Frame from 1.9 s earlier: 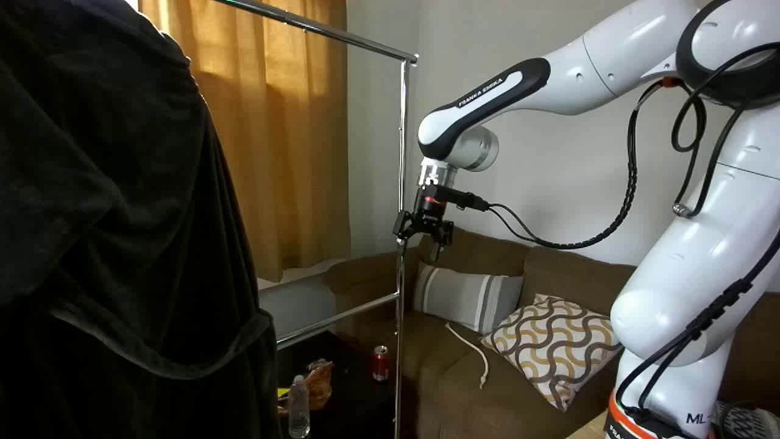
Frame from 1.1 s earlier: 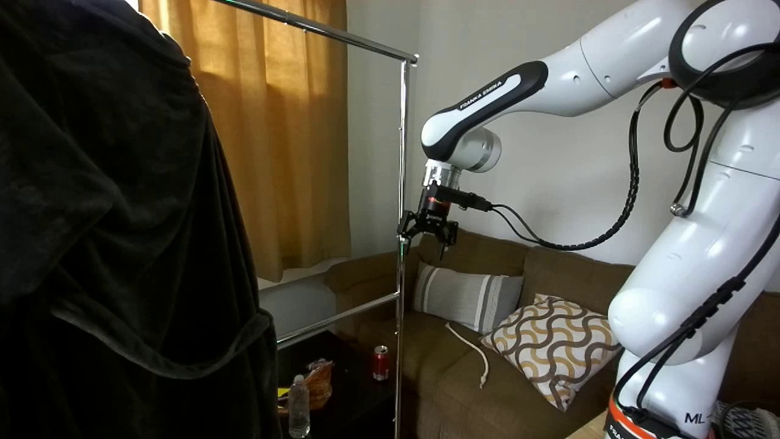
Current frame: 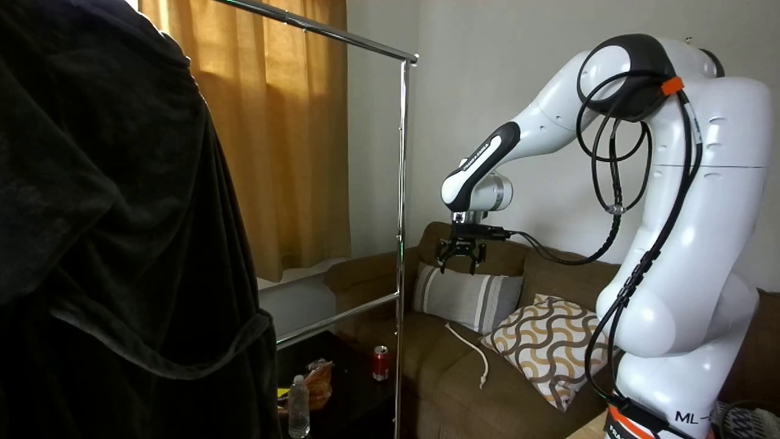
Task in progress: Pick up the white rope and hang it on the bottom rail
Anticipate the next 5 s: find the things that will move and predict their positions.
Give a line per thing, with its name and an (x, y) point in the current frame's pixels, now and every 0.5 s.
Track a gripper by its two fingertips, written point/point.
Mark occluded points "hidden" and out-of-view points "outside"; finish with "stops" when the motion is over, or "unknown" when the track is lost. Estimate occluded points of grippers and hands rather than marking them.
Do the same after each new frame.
gripper: (471, 274)/(444, 273) (497, 288)/(471, 288) (509, 319)/(484, 321) (507, 333)/(482, 334) (506, 335)/(482, 336) (505, 357)/(480, 356) (497, 366)/(474, 366) (491, 375)/(469, 374) (488, 373)/(474, 373) (491, 377)/(475, 377) (489, 383)/(473, 382)

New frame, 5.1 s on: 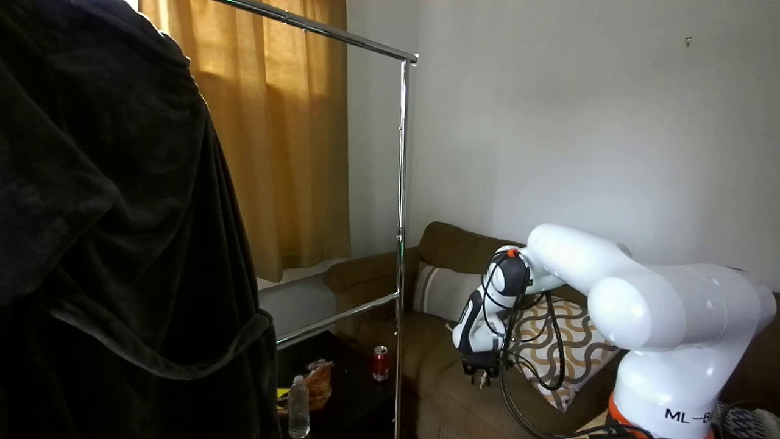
white rope: (475, 350) (475, 351) (472, 349) (463, 345) (460, 344) (464, 348) (441, 358) (418, 369) (415, 359) (401, 326) (384, 324)
gripper: (488, 383)/(474, 382) (485, 386)/(482, 385) (482, 374)/(479, 374) (469, 356)/(466, 356) (468, 339)/(464, 340) (474, 330)/(471, 331) (456, 316)/(454, 317) (439, 311)/(437, 313) (437, 310)/(435, 312) (413, 283)/(411, 285) (400, 257)/(398, 258)

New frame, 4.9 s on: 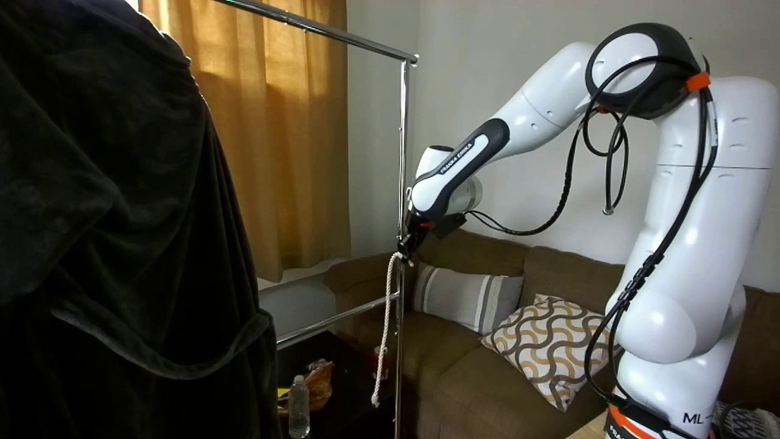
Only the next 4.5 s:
white rope: (386, 324) (378, 322) (369, 320) (364, 318) (363, 324) (363, 333) (353, 340) (362, 342) stops
gripper: (407, 262)/(405, 263) (383, 252)/(381, 254) (362, 264)/(361, 265) (344, 271)/(343, 273) (339, 281)/(336, 283) (341, 282)/(333, 288) (345, 275)/(328, 285) (341, 267)/(322, 276) (360, 252)/(338, 259) (381, 256)/(358, 263)

